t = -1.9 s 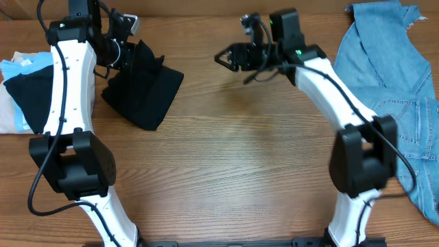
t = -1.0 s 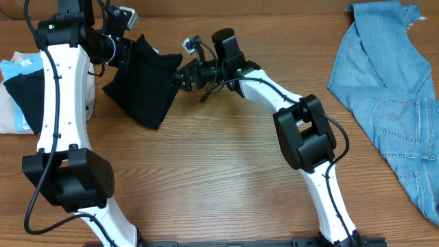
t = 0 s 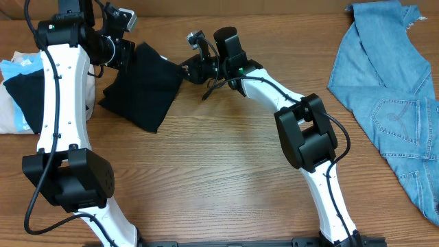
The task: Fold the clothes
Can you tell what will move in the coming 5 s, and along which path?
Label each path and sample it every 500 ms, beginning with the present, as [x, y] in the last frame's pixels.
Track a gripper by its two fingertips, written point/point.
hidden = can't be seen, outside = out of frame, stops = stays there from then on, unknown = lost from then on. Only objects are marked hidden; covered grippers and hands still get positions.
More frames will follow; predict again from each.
black folded garment: [141, 89] [141, 89] [141, 89] [142, 89] [143, 91] [148, 97] [157, 113] [157, 113] [157, 113] [156, 113] [144, 109]
robot's left gripper: [133, 58]/[135, 58] [132, 57]/[134, 57] [132, 59]/[135, 60] [135, 72]/[138, 72] [141, 73]/[146, 74] [146, 86]/[152, 86] [150, 99]/[157, 95] [119, 85]/[145, 74] [121, 106]/[147, 97] [136, 102]/[143, 99] [131, 96]/[132, 96]
robot's right gripper: [175, 71]/[177, 69] [175, 73]/[179, 71] [190, 66]/[211, 67] [245, 56]/[270, 61] [251, 73]/[277, 79] [252, 75]/[278, 81] [254, 76]/[280, 80] stops

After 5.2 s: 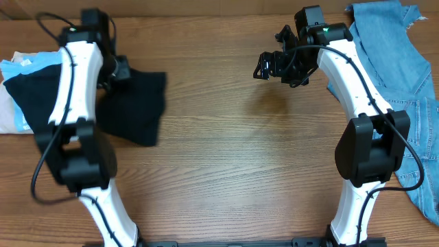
black folded garment: [132, 106] [76, 92] [43, 89] [41, 98] [31, 104] [21, 110] stops
robot's left gripper: [112, 81]/[114, 81] [45, 56]/[49, 55] outside outside/[2, 81] outside/[9, 72] outside/[35, 45] [95, 49]/[133, 43] [105, 86]/[143, 79] [92, 91]/[137, 89] [102, 155]/[143, 150] [110, 169]/[149, 163]
robot's right gripper: [255, 77]/[282, 81] [256, 78]/[282, 81] [256, 78]/[283, 81] [256, 78]/[283, 81] [256, 77]/[282, 80] [256, 76]/[283, 79] [266, 48]/[297, 48] [273, 52]/[306, 51] [286, 52]/[322, 54] [298, 99]/[335, 99] [306, 135]/[344, 134]

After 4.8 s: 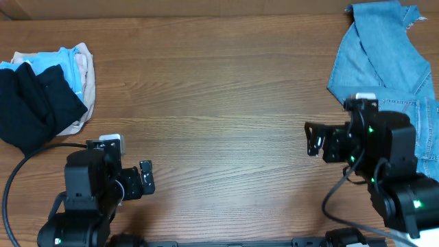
robot's left gripper: [109, 168]/[148, 162] [110, 169]/[149, 163] [110, 169]/[149, 163] [110, 169]/[149, 163] [110, 169]/[149, 163] [110, 170]/[149, 164] [110, 170]/[149, 164] [107, 173]/[146, 167] [111, 152]/[148, 148] [112, 143]/[150, 143] [114, 145]/[152, 145]
robot's right gripper: [306, 128]/[344, 126] [304, 135]/[342, 134] [300, 128]/[336, 123] [305, 142]/[342, 135] [312, 140]/[350, 136] stops

